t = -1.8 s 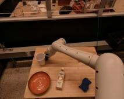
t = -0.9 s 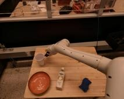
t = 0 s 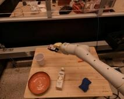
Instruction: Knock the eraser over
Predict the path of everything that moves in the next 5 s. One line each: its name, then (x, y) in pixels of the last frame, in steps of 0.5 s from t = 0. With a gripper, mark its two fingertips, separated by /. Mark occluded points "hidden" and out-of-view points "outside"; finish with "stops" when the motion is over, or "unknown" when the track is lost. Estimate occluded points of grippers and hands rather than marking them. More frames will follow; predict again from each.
black and white eraser: (53, 48) (54, 48) (55, 45) (54, 40) (53, 35) (53, 34) (57, 47) (60, 54) (62, 57) (64, 58) (64, 58)
robot's right gripper: (54, 48)/(54, 48) (56, 48)/(56, 47) (58, 46)/(58, 45) (57, 40)/(57, 40) (55, 36)/(55, 35) (57, 40)/(54, 30) (60, 41)/(55, 28) (60, 41)/(54, 29) (61, 42)/(53, 30) (61, 43)/(52, 31) (60, 43)/(52, 31)

